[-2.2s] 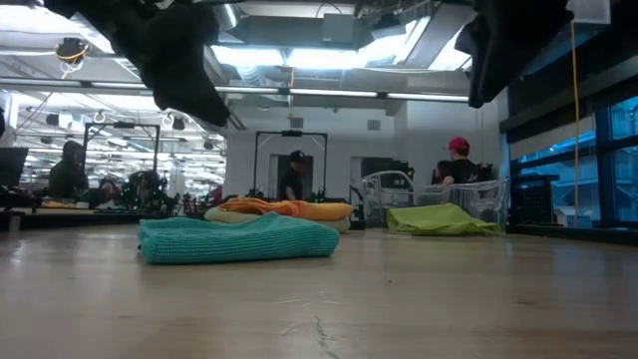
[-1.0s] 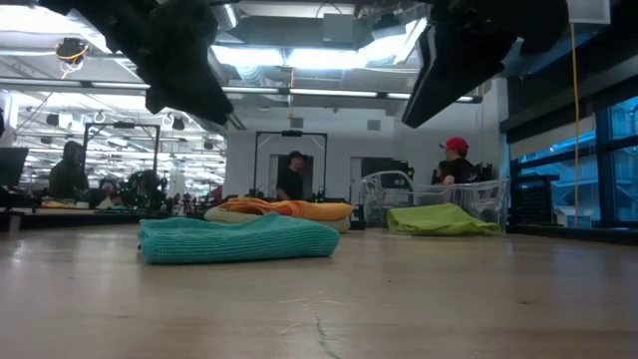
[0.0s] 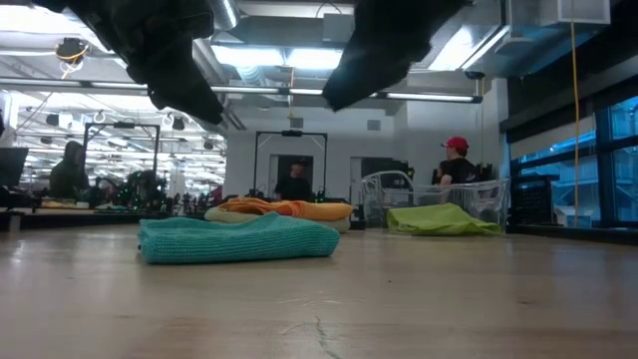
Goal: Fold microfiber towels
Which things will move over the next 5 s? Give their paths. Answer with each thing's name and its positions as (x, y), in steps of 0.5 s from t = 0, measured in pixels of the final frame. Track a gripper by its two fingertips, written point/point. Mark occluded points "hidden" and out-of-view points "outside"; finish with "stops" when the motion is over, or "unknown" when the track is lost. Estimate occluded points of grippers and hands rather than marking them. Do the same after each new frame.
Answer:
teal towel: (238, 239) (238, 239) (238, 239) (237, 239) (242, 197) (265, 156) (293, 142) (309, 156) (308, 171) (298, 183) (287, 194)
robot's left gripper: (221, 120)/(222, 112) (202, 129)/(197, 121) (203, 126)/(198, 117) (203, 126)/(199, 117) (203, 126)/(199, 117) (190, 127)/(189, 114) (159, 73)/(151, 54) (156, 74)/(147, 56) stops
robot's right gripper: (329, 99)/(336, 107) (279, 204)/(271, 188) (270, 270)/(264, 238) (268, 270)/(266, 256) (264, 219)/(264, 219) (285, 100)/(285, 100) (297, 110)/(298, 110) (318, 137)/(318, 137) (316, 148)/(317, 148) (296, 159)/(297, 159) (269, 186)/(279, 187)

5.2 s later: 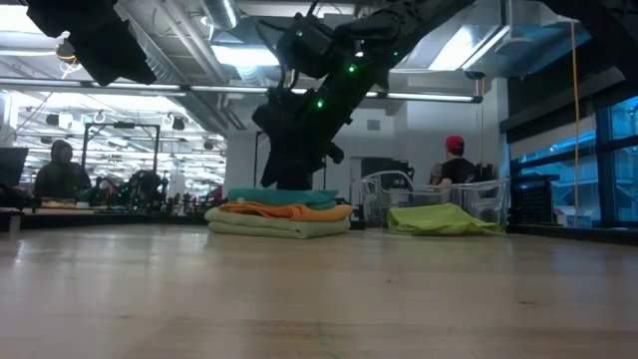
robot's left gripper: (154, 78)/(145, 60) (154, 79)/(144, 62) (185, 67)/(176, 56) (191, 98)/(183, 85) (209, 114)/(188, 124) (229, 173)/(211, 196) (235, 193)/(219, 213) (236, 189)/(220, 209) (240, 180)/(224, 200) (240, 182)/(223, 201) (239, 185)/(224, 203)
robot's right gripper: (266, 185)/(280, 187) (320, 138)/(327, 141) (340, 126)/(341, 129) (324, 122)/(333, 124) (325, 127)/(320, 125) (318, 186)/(308, 166) (353, 211)/(347, 194) (426, 188)/(412, 161) (352, 178)/(347, 148) (309, 220)/(306, 186) (311, 244)/(301, 206)

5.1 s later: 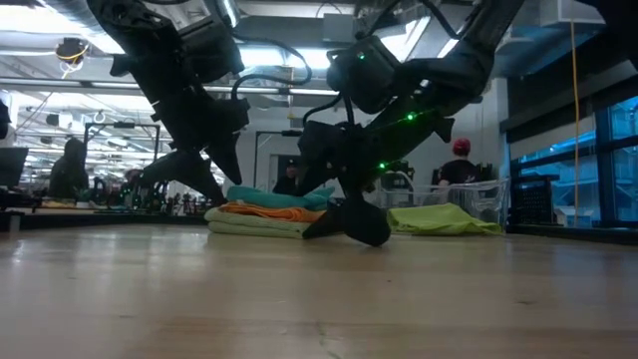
robot's left gripper: (239, 185)/(224, 203) (242, 194)/(219, 212) (241, 190)/(222, 211) (247, 185)/(227, 207) (249, 190)/(226, 214) (244, 213)/(217, 229) (246, 195)/(223, 217) (247, 214)/(225, 240) (251, 218)/(230, 244) (250, 222)/(234, 244) (248, 228)/(241, 240)
robot's right gripper: (312, 249)/(300, 211) (304, 244)/(295, 208) (303, 244)/(297, 210) (303, 244)/(297, 210) (303, 244)/(297, 211) (302, 244)/(298, 211) (303, 244)/(297, 211) (303, 244)/(298, 211) (303, 244)/(299, 211) (304, 240)/(303, 212) (300, 229)/(300, 211)

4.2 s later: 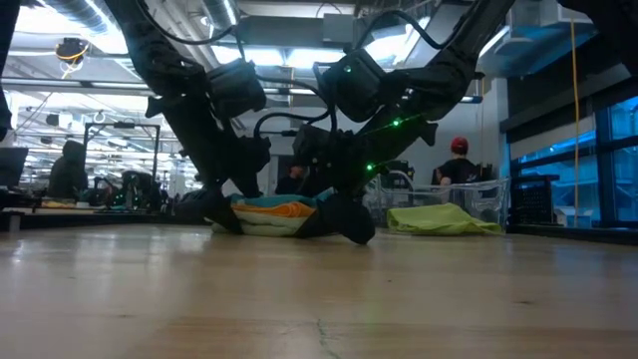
teal towel: (279, 201) (279, 201) (279, 199) (281, 195) (286, 175) (319, 128) (355, 105) (391, 120) (407, 135) (406, 144) (416, 158)
orange towel: (284, 209) (284, 207) (284, 204) (285, 200) (288, 177) (322, 127) (358, 102) (393, 116) (408, 128) (408, 138) (418, 153)
pale green towel: (278, 223) (278, 223) (278, 220) (280, 216) (286, 189) (318, 136) (354, 108) (391, 122) (407, 133) (406, 143) (416, 161)
robot's left gripper: (252, 219)/(232, 244) (248, 225)/(237, 243) (247, 230)/(244, 236) (251, 220)/(251, 221) (256, 167)/(256, 167) (297, 85)/(297, 85) (343, 74)/(343, 75) (375, 77)/(375, 77) (388, 100)/(388, 101) (395, 112)/(395, 112) (402, 137)/(403, 137)
robot's right gripper: (303, 242)/(299, 210) (303, 236)/(303, 213) (300, 225)/(301, 214) (296, 211)/(297, 207) (299, 173)/(300, 170) (334, 93)/(335, 91) (377, 87)/(378, 85) (414, 88)/(414, 86) (423, 117)/(423, 115) (429, 120)/(429, 118) (439, 149)/(439, 148)

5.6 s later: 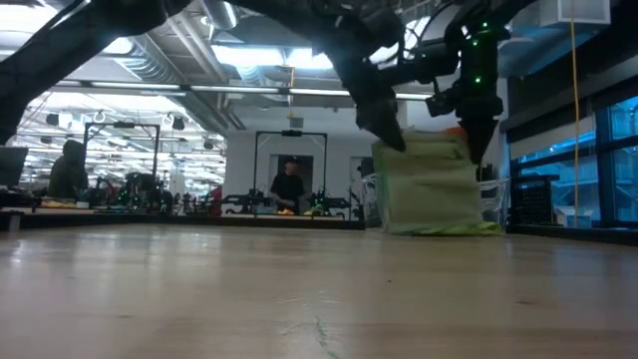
robot's left gripper: (405, 142)/(405, 147) (360, 85)/(358, 91) (282, 72)/(280, 62) (312, 106)/(313, 102) (290, 137)/(296, 136) (292, 136)/(297, 135) (292, 136)/(297, 135) (291, 136)/(297, 135) (291, 136)/(297, 135) (292, 136)/(297, 135) (297, 134)/(302, 134)
robot's right gripper: (478, 164)/(478, 163) (501, 129)/(505, 133) (519, 82)/(525, 97) (484, 144)/(486, 144) (466, 125)/(473, 117) (462, 121)/(479, 112) (461, 130)/(460, 112) (458, 158)/(446, 127) (443, 153)/(433, 127) (443, 157)/(433, 138) (441, 177)/(429, 161)

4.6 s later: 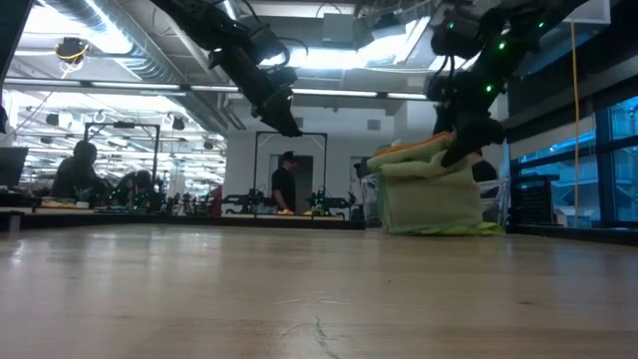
teal towel: (425, 178) (425, 179) (425, 179) (426, 179) (424, 173) (421, 158) (419, 160) (421, 186) (429, 192) (433, 190) (435, 189)
orange towel: (426, 175) (426, 177) (426, 177) (427, 176) (426, 170) (424, 156) (423, 161) (425, 189) (433, 195) (438, 193) (440, 192)
pale green towel: (427, 187) (427, 188) (428, 188) (430, 188) (428, 180) (425, 166) (424, 169) (429, 194) (438, 200) (443, 198) (446, 197)
robot's right gripper: (443, 163)/(432, 145) (443, 177)/(432, 163) (437, 169)/(436, 167) (443, 167)/(442, 165) (432, 149)/(432, 147) (428, 108)/(428, 106) (431, 145)/(431, 143) (439, 179)/(439, 177) (453, 193)/(450, 190) (462, 185)/(452, 166) (485, 153)/(479, 145)

